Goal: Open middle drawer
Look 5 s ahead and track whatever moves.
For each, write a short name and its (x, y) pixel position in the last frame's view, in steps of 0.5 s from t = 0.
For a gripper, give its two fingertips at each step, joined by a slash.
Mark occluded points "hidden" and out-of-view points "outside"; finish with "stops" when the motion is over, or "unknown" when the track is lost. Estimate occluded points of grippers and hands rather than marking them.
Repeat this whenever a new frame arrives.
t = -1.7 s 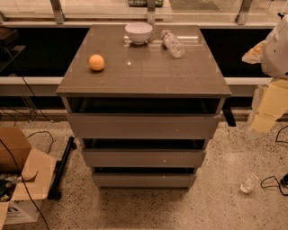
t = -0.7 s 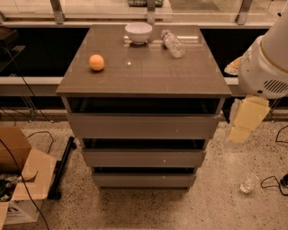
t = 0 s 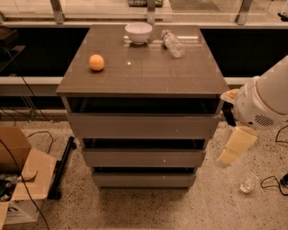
robot gripper: (220, 164)/(221, 97) (216, 170)/(218, 106) (209, 173)/(215, 112) (199, 176)/(211, 120) (186, 182)/(205, 133) (179, 180)/(196, 136) (176, 180)/(191, 139) (174, 180)/(190, 142) (171, 179)/(187, 144) (168, 176)/(185, 145) (166, 172)/(182, 145)

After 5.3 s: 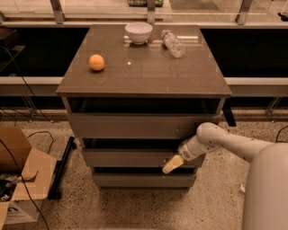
gray drawer: (144, 157) (144, 157) (144, 160) (143, 164) (143, 168) (143, 169) (144, 169) (144, 171) (144, 172) (144, 176) (144, 183)
robot gripper: (165, 171)/(180, 146) (164, 172)/(178, 147) (165, 177)/(174, 157) (165, 182)/(169, 168) (162, 189)/(166, 173) (161, 195)/(169, 170) (165, 208)/(174, 174) (165, 212)/(175, 178) (166, 214)/(176, 180) (167, 222)/(177, 187) (168, 228)/(178, 195)

